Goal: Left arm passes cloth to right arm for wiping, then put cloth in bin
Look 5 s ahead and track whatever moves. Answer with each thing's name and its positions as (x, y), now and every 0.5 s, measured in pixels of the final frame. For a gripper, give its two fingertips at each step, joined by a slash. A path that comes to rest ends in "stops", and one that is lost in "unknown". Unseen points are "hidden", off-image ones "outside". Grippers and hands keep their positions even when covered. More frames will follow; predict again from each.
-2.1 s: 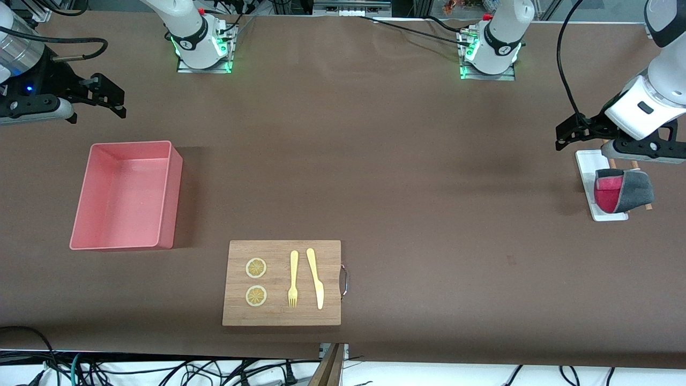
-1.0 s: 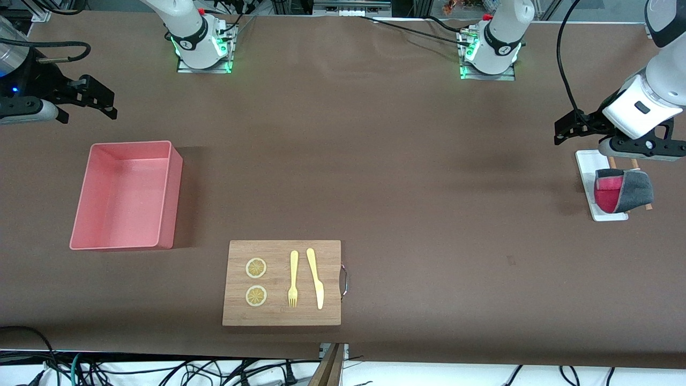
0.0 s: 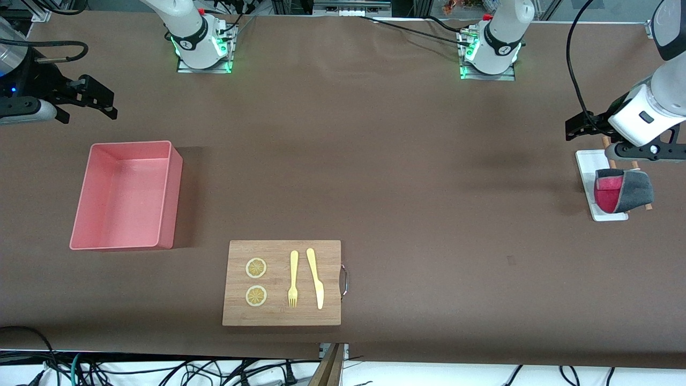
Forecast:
pink and grey cloth: (623, 190) (623, 190) (623, 190) (623, 190) (623, 190) (623, 190) (622, 190) (612, 190) (588, 191) (561, 190) (514, 177)
robot's left gripper: (568, 137)/(610, 138) (565, 142)/(605, 144) (585, 150)/(627, 151) (604, 168)/(645, 170) (614, 169)/(650, 173) (620, 176)/(649, 180) (629, 178)/(643, 180) (640, 180)/(642, 180) (641, 181)/(642, 181) (602, 165)/(603, 165) (527, 153)/(528, 153)
robot's right gripper: (69, 119)/(113, 115) (68, 120)/(112, 116) (70, 121)/(113, 117) (73, 121)/(116, 117) (70, 122)/(113, 118) (56, 125)/(99, 124) (56, 126)/(99, 124) (54, 123)/(98, 117) (50, 122)/(94, 115) (54, 113)/(97, 101) (89, 129)/(120, 100)

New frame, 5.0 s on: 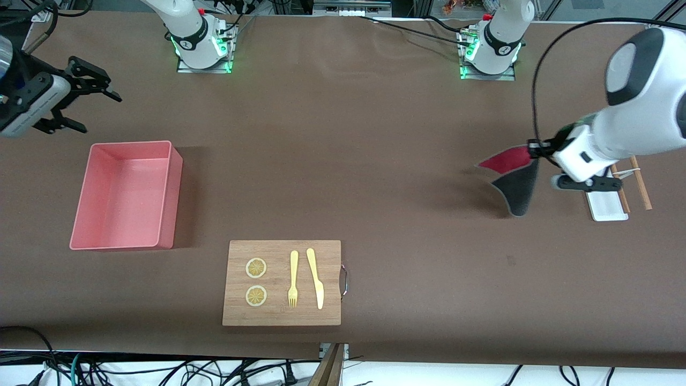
pink and grey cloth: (514, 177) (412, 153) (355, 153) (300, 153) (278, 150) (277, 144) (276, 145) (262, 150) (239, 155) (216, 160) (200, 160)
robot's left gripper: (528, 153)/(529, 153) (430, 130)/(431, 130) (342, 127)/(343, 126) (280, 121)/(280, 121) (274, 118)/(275, 117) (255, 103)/(255, 102) (254, 102)/(255, 102) (255, 106)/(257, 104) (263, 124)/(277, 107) (313, 148)/(334, 131) (354, 162)/(383, 151)
robot's right gripper: (89, 129)/(119, 100) (148, 151)/(161, 114) (201, 166)/(202, 130) (237, 173)/(235, 138) (249, 182)/(249, 146) (281, 180)/(282, 143) (284, 176)/(286, 150) (273, 172)/(273, 171) (246, 179)/(246, 178) (218, 173)/(218, 172) (187, 162)/(187, 162)

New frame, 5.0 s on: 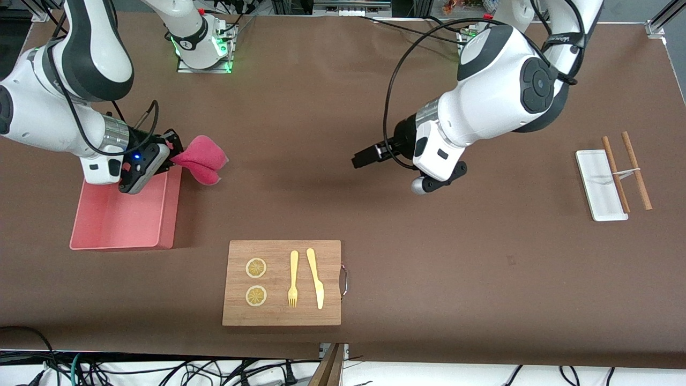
pink and grey cloth: (200, 160) (187, 179) (207, 195) (243, 196) (280, 195) (317, 194) (291, 198) (234, 197) (186, 200) (155, 186) (124, 173)
robot's left gripper: (353, 161)/(383, 151) (425, 175)/(460, 173) (482, 167)/(523, 172) (563, 135)/(606, 137) (575, 142)/(618, 143) (582, 157)/(624, 152) (576, 152)/(618, 147) stops
robot's right gripper: (187, 163)/(188, 162) (174, 167)/(174, 167) (202, 185)/(202, 184) (224, 185)/(225, 185) (304, 177)/(304, 177) (334, 174)/(335, 174) (294, 179)/(294, 179) (220, 175)/(220, 175) (184, 176)/(184, 176) (135, 163)/(136, 163) (107, 155)/(108, 155)

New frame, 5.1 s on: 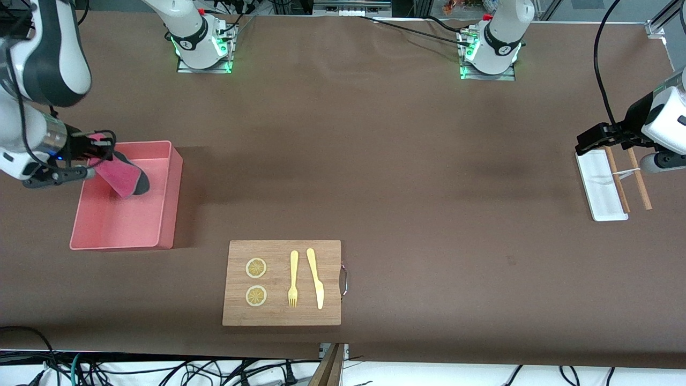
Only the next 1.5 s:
pink and grey cloth: (120, 172) (140, 189) (147, 194) (147, 194)
robot's left gripper: (578, 151)/(620, 145) (581, 151)/(623, 145) (580, 151)/(622, 145) (566, 157)/(606, 152)
robot's right gripper: (110, 158)/(110, 158) (115, 175)/(129, 172) (70, 157)/(106, 152) (52, 119)/(95, 115)

